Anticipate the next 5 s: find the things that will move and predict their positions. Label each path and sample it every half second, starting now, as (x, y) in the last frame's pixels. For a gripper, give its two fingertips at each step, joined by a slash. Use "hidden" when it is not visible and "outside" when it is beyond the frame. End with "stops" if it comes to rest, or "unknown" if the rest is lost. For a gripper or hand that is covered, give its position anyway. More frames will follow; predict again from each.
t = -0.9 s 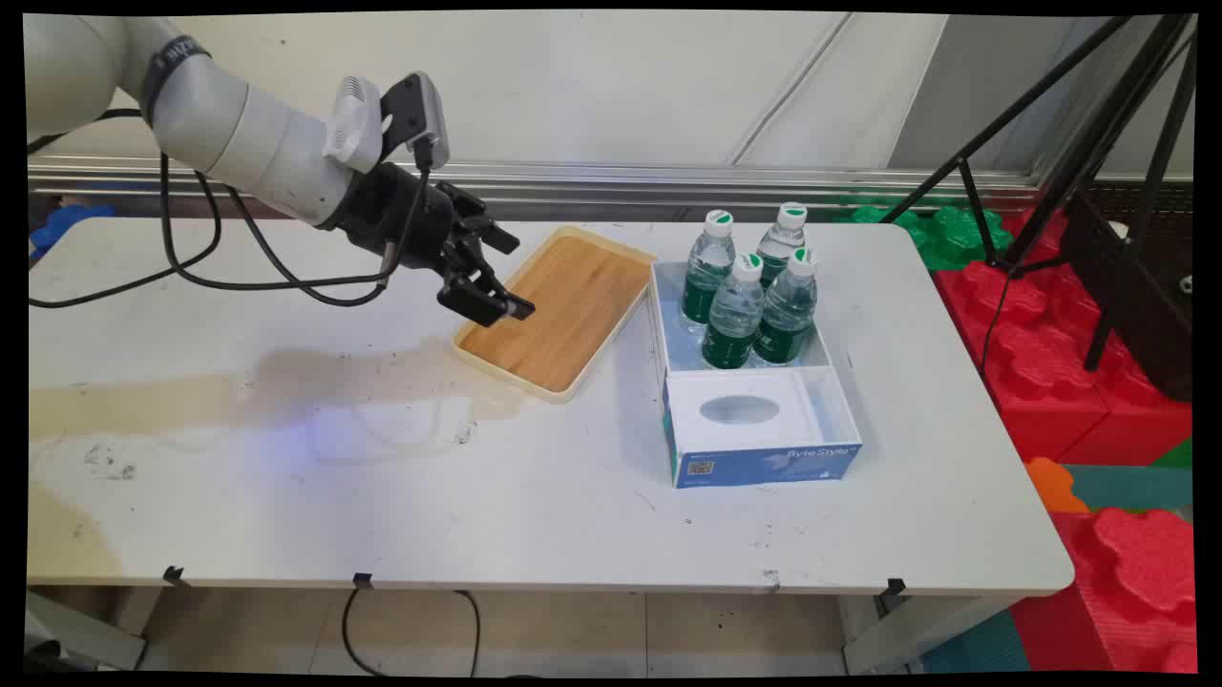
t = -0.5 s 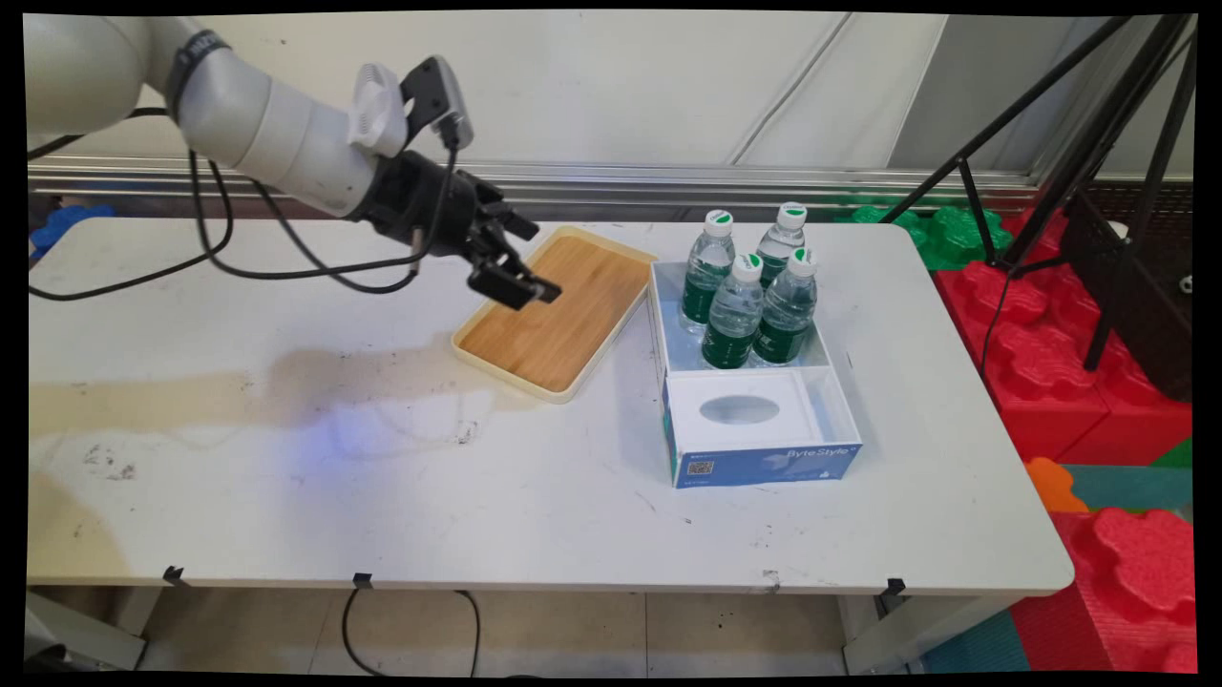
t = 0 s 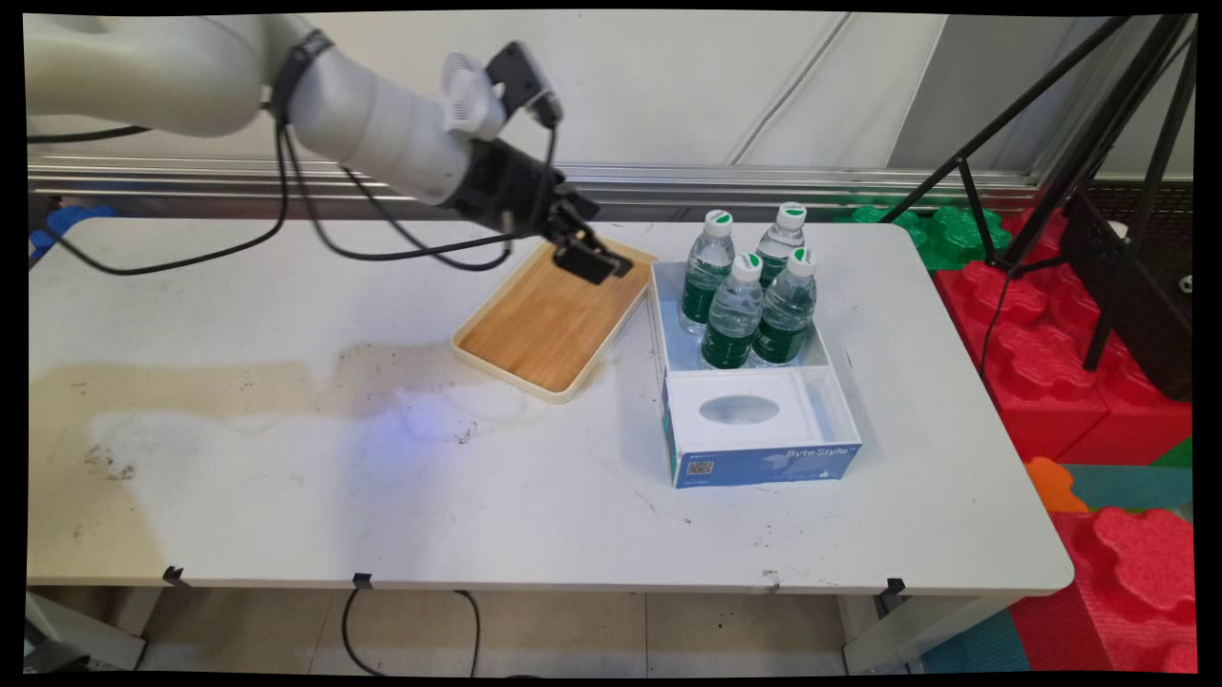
water bottle with green label: (706, 273) (706, 273) (706, 273) (706, 274) (705, 261) (701, 226) (658, 185) (594, 171) (579, 175) (594, 195) (605, 210)
robot gripper: (630, 267)/(598, 210) (688, 258)/(653, 205) (724, 262)/(702, 222) (737, 276)/(722, 242) (737, 263)/(722, 230) (734, 224)/(719, 195) (690, 178)/(677, 151) (624, 163)/(610, 139) (607, 166)/(592, 143) (619, 187)/(607, 164) (628, 202)/(619, 179)

